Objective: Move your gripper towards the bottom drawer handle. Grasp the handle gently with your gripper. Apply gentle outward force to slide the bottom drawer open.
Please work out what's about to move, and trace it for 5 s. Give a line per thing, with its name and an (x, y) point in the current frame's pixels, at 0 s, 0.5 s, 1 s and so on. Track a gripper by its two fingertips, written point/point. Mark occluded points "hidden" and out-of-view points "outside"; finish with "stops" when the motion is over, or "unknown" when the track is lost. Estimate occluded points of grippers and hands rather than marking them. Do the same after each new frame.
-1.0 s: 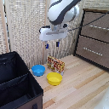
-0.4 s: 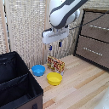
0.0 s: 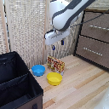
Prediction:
gripper: (62, 45)/(55, 49) (66, 43)/(59, 49) (71, 42)/(64, 49) (75, 40)/(70, 48) (80, 39)/(75, 47) (84, 43)/(80, 52) (91, 45)/(88, 53) (96, 47)/(94, 55) (97, 46)/(95, 54) (95, 48)/(94, 51) (93, 50)/(92, 52)

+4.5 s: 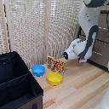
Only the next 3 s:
brown fabric drawer: (94, 51) (93, 52) (92, 53) (91, 54) (87, 56) (85, 57) (84, 57)
red and yellow patterned box: (56, 65) (55, 67) (55, 68) (54, 69) (51, 67) (50, 66) (50, 66)
gripper: (95, 48)/(94, 51) (93, 50)/(92, 52) (88, 52)/(87, 54) (81, 55)/(81, 56) (74, 58)/(74, 59) (70, 58)/(69, 61) (67, 52)/(66, 59)

